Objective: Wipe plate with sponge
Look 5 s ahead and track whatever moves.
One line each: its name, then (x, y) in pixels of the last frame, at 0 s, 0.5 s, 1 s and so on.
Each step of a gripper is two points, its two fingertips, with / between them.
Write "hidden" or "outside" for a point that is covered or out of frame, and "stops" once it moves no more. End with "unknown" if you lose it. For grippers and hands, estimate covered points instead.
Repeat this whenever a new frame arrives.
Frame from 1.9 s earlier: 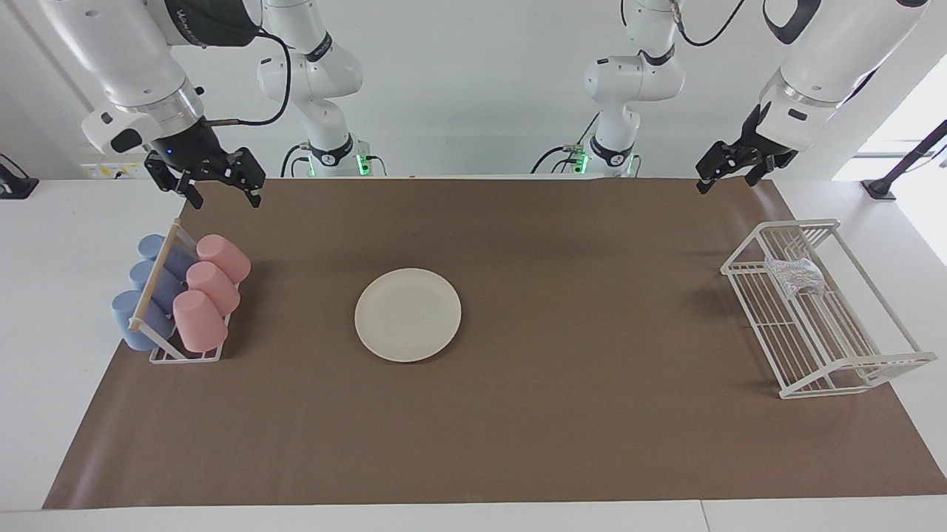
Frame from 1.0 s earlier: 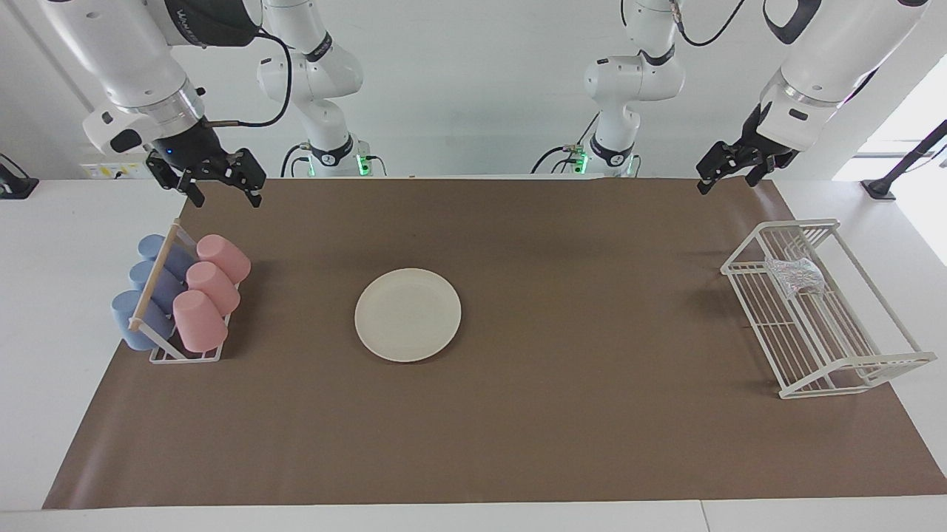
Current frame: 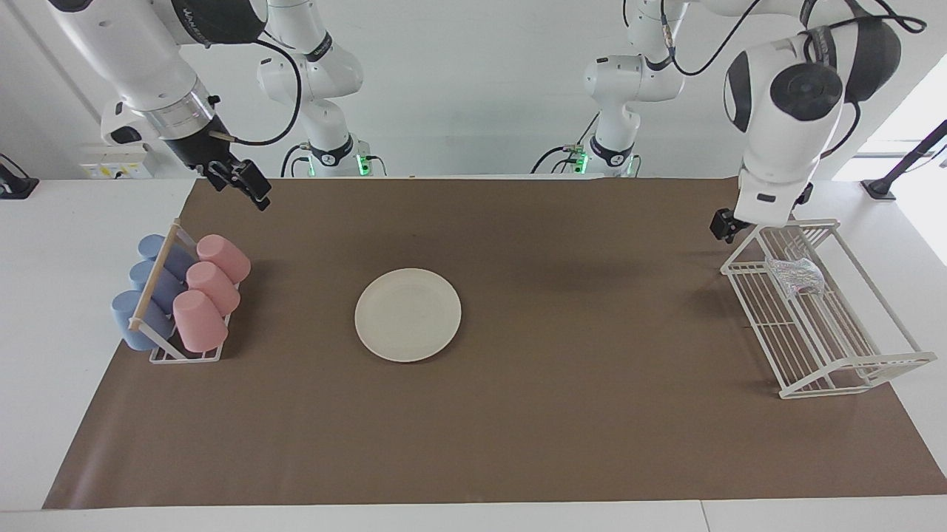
silver mesh sponge: (796, 275) (796, 275) (796, 275) (796, 275) (786, 268) (743, 239) (694, 223) (637, 210) (581, 191) (543, 168) (524, 153)
robot's left gripper: (731, 240)/(779, 219) (752, 284)/(802, 265) (766, 297)/(814, 279) (784, 290)/(806, 281) (795, 286)/(798, 285) (762, 255)/(765, 254) (706, 231)/(708, 230) (659, 217)/(660, 217) (606, 198)/(606, 199) (555, 175)/(555, 176) (537, 160)/(537, 161)
robot's right gripper: (224, 188)/(264, 207) (256, 180)/(280, 212) (288, 174)/(299, 212) (294, 172)/(306, 209) (300, 171)/(314, 208) (301, 171)/(313, 208) (306, 170)/(312, 208) (328, 165)/(331, 204) (368, 157)/(372, 195) (451, 149)/(455, 180) (505, 140)/(507, 168)

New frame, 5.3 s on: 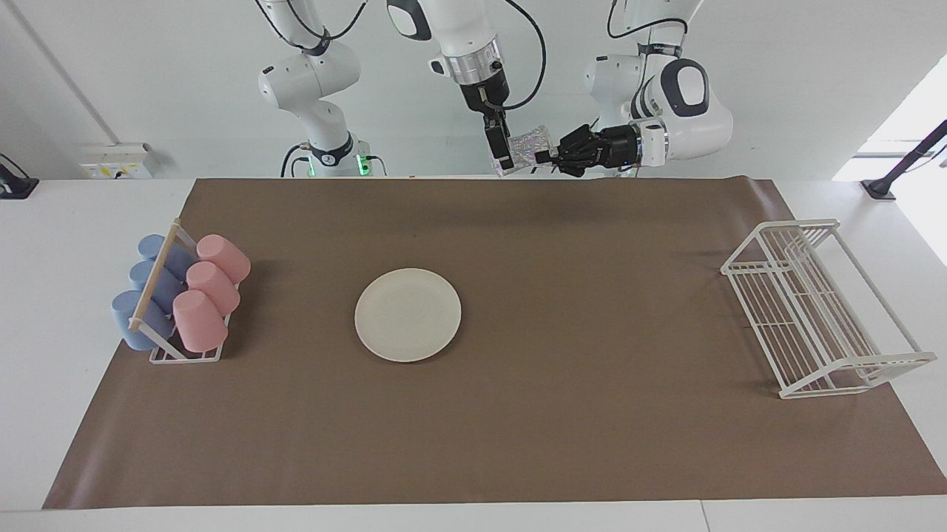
silver mesh sponge: (522, 151) (521, 148) (523, 148) (520, 151) (492, 195) (444, 283) (430, 305) (384, 322) (427, 309) (421, 314) (401, 321)
robot's left gripper: (538, 159)/(538, 160) (537, 155)/(537, 157) (540, 154)/(540, 155) (540, 152)/(539, 157) (546, 144)/(550, 168) (570, 165)/(586, 184) (597, 185)/(622, 198) (618, 200)/(650, 207) stops
robot's right gripper: (506, 140)/(509, 168) (515, 140)/(520, 166) (519, 152)/(521, 163) (520, 157)/(520, 160) (485, 190)/(486, 193) (437, 292)/(438, 295) (425, 311)/(426, 314) (380, 328)/(382, 331) (425, 315)/(426, 318) (412, 321)/(414, 324) (392, 329)/(393, 332)

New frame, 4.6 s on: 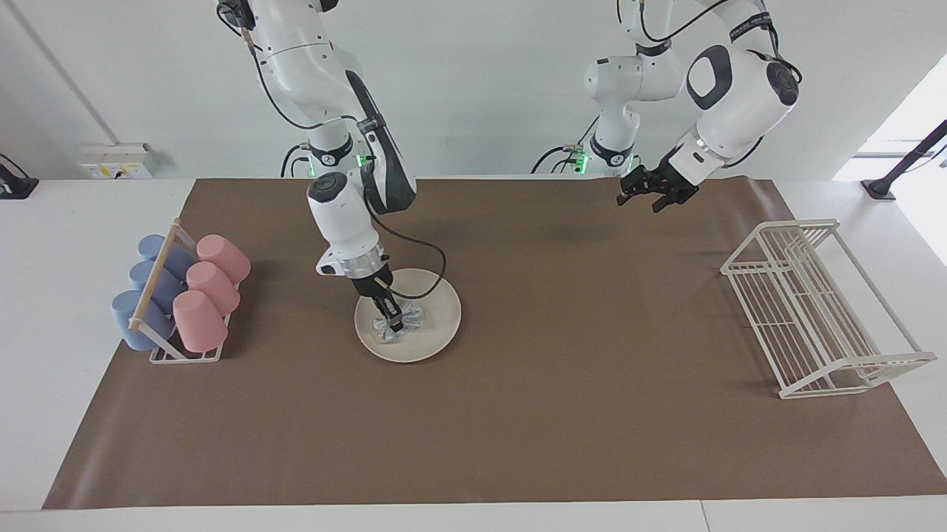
silver mesh sponge: (400, 322) (404, 320) (438, 304) (441, 253) (444, 175) (496, 153) (495, 157) (494, 157) (494, 158) (495, 162) (505, 180)
robot's left gripper: (621, 203)/(654, 209) (621, 204)/(654, 210) (621, 204)/(655, 210) (622, 205)/(654, 210) (593, 191)/(609, 201) (562, 158)/(564, 177) (533, 145)/(537, 166) (514, 152)/(518, 165) (512, 158)/(512, 159) (513, 158)/(513, 159) (522, 174)/(523, 174)
robot's right gripper: (397, 327)/(399, 330) (401, 326)/(403, 328) (434, 312)/(436, 314) (436, 265)/(438, 268) (440, 185)/(441, 189) (491, 163)/(492, 166) (490, 167)/(491, 170) (489, 167)/(490, 171) (489, 167)/(490, 171) (465, 162)/(482, 184) (339, 177)/(380, 194)

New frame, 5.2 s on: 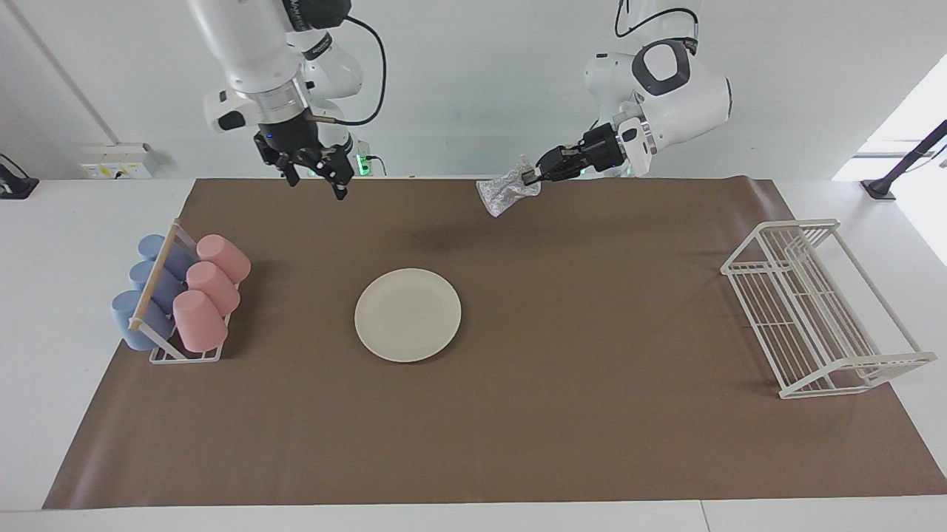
silver mesh sponge: (509, 188) (536, 209) (592, 217) (666, 228) (772, 243) (810, 270) (813, 283) (807, 288) stops
robot's left gripper: (525, 181)/(526, 181) (548, 203)/(550, 203) (599, 209)/(601, 209) (671, 217)/(673, 215) (763, 229)/(766, 227) (810, 258)/(813, 257) (802, 280)/(805, 279) (796, 282)/(809, 276) (777, 291)/(822, 267) (750, 287)/(794, 262) (724, 252)/(767, 229)
robot's right gripper: (298, 184)/(343, 197) (228, 199)/(279, 201) (192, 203)/(244, 201) (200, 203)/(253, 201) (197, 207)/(250, 205) (188, 209)/(242, 208) (189, 207)/(242, 207) stops

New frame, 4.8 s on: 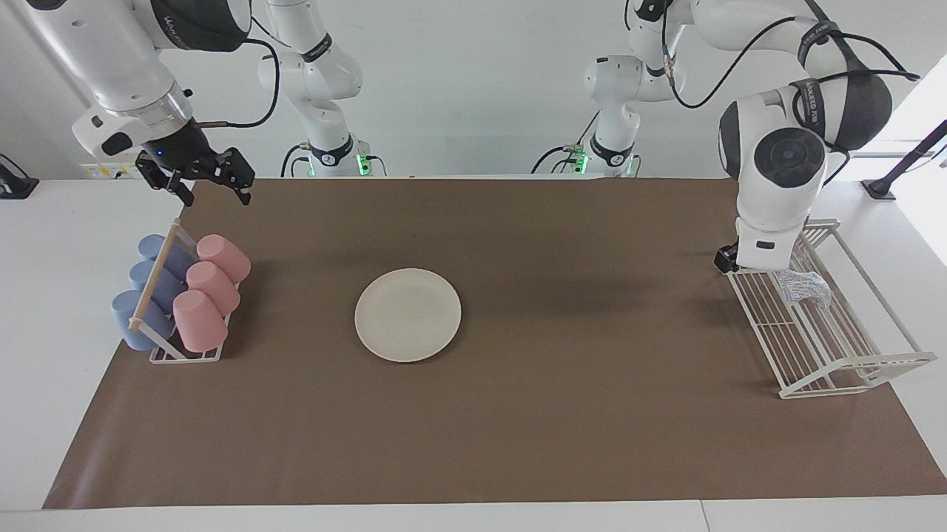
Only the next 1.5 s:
robot's left gripper: (736, 266)/(780, 239) (727, 209)/(769, 194) (711, 193)/(752, 182) (708, 196)/(750, 186)

